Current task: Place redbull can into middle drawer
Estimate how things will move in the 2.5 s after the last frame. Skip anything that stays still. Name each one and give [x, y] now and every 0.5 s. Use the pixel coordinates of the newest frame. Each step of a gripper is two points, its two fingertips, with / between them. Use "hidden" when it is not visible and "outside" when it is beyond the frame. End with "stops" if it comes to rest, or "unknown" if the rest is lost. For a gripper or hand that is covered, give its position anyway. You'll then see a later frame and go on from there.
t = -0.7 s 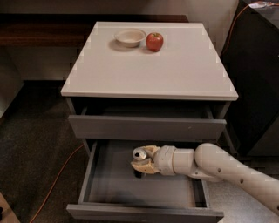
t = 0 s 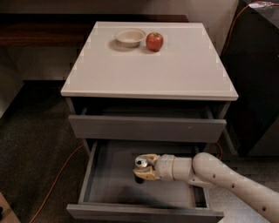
redbull can: [140, 170] [140, 174] [140, 176] [140, 178] [140, 179] [140, 180]
robot gripper: [137, 157]/[133, 171] [137, 162]/[134, 176] [137, 166]/[134, 179] [140, 163]/[134, 187] [143, 160]/[134, 194] [145, 159]/[134, 199]

